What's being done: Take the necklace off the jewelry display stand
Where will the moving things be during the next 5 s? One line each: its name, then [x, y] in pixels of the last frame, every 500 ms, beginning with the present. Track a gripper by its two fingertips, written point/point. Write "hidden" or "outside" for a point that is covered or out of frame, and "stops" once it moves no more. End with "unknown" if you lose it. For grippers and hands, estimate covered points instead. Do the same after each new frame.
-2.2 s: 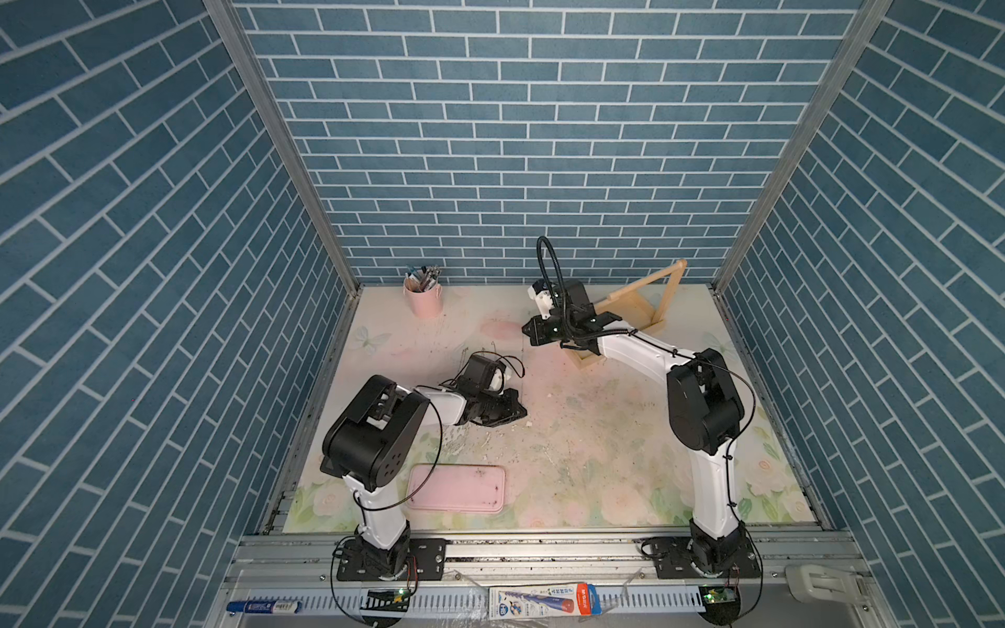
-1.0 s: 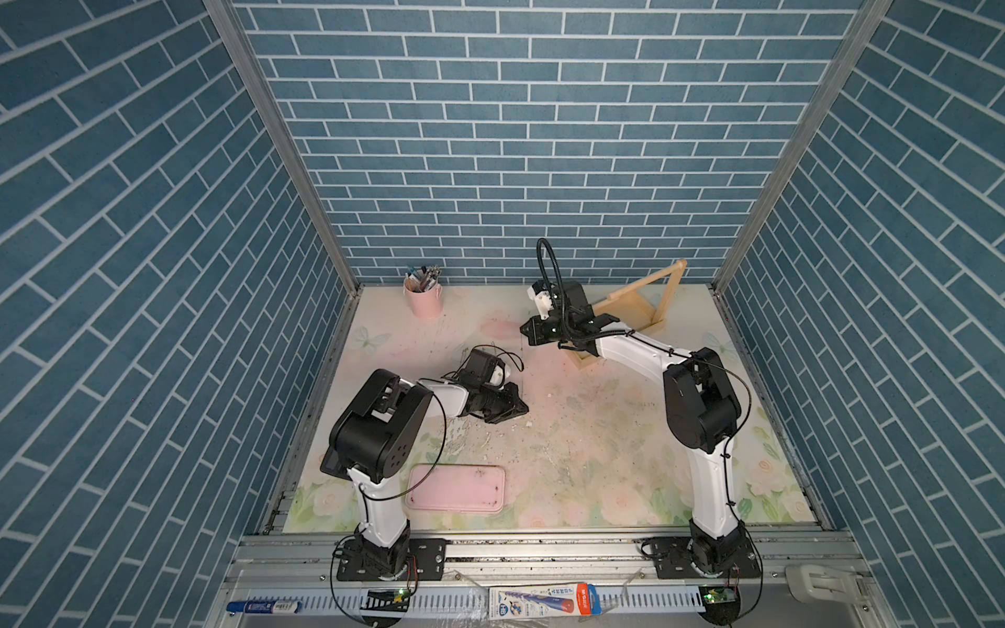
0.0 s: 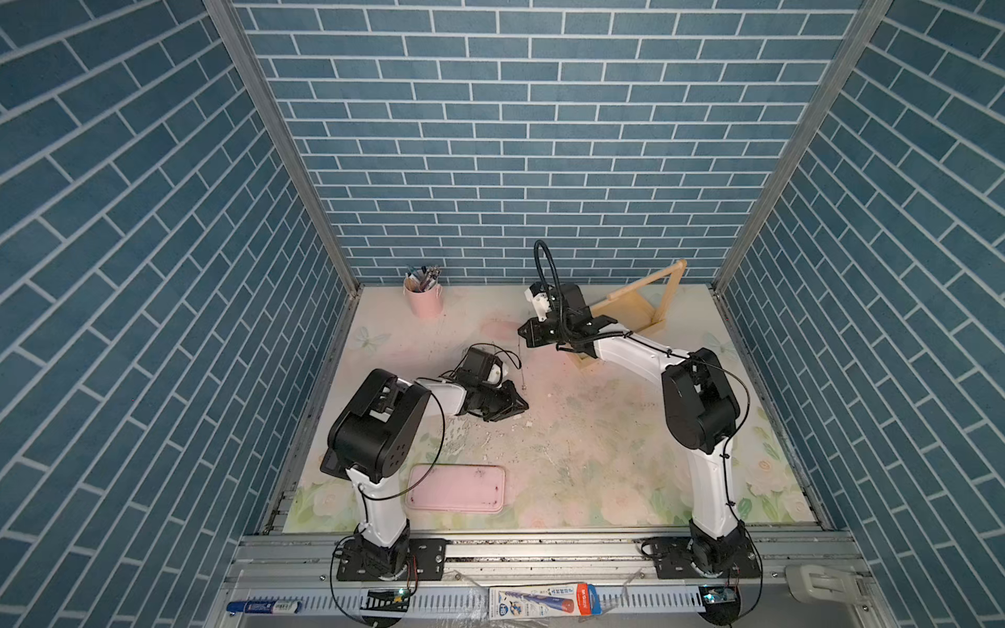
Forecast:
robot's left gripper: [524, 409]/[528, 407] [521, 391]/[527, 387] [507, 378]/[516, 372] [502, 375]/[512, 368] [499, 376]/[512, 367] [493, 378]/[513, 364] stops

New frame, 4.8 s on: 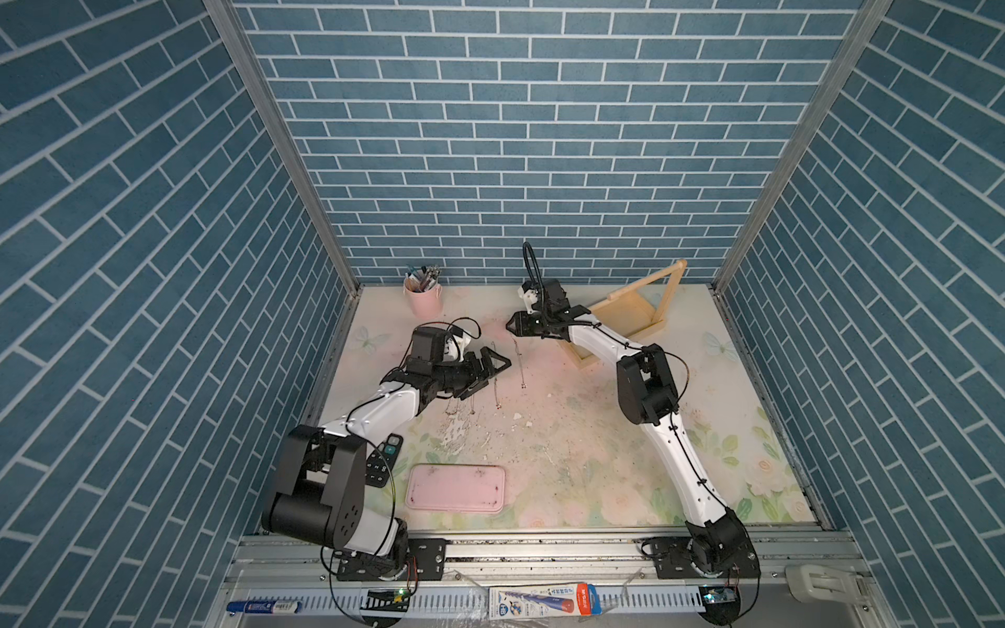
robot's left gripper: [489, 381]/[510, 363] [489, 381]/[510, 363] [489, 381]/[510, 364] [499, 383]/[517, 364] [525, 368]/[544, 355] [528, 375]/[546, 363] [527, 368]/[546, 356] [486, 343]/[508, 331] [388, 328]/[425, 309] [356, 383]/[395, 364] [363, 372]/[402, 357]
robot's right gripper: [506, 326]/[517, 326] [505, 326]/[519, 326] [504, 326]/[523, 326] [506, 324]/[525, 324] [505, 325]/[525, 324] [504, 324]/[525, 324] [504, 324]/[525, 324] [500, 305]/[523, 305] [593, 252]/[628, 254] [691, 350]/[730, 368] [700, 360]/[740, 375]

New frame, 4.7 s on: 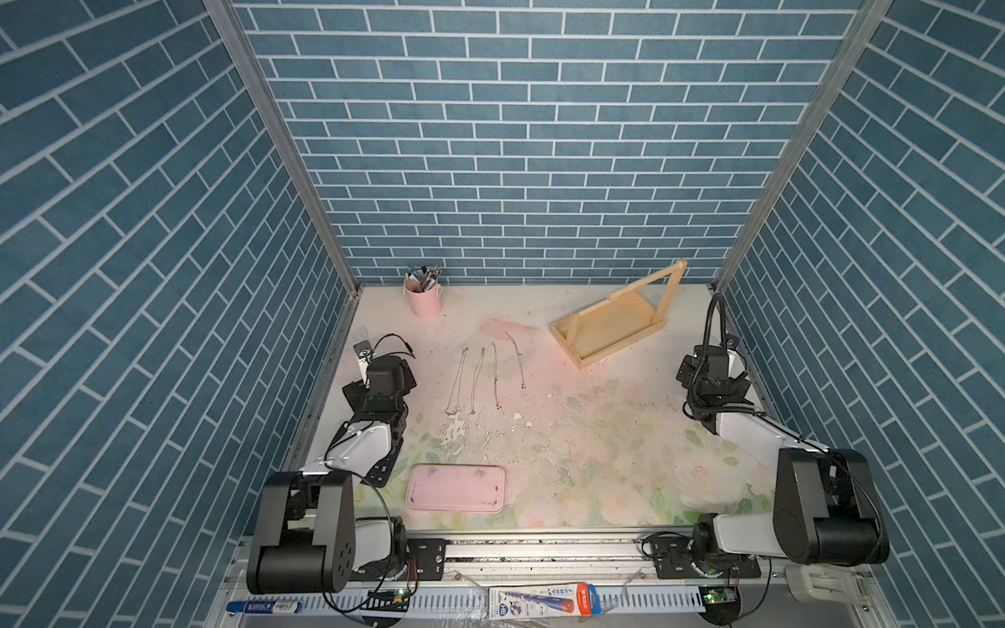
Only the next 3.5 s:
robot's left gripper: [356, 383]/[395, 366] [364, 364]/[406, 352] [368, 383]/[407, 373] [382, 373]/[421, 368] stops
robot's right gripper: [696, 364]/[736, 381] [702, 372]/[742, 389] [693, 366]/[733, 381] [687, 364]/[728, 376] [681, 372]/[721, 381] stops

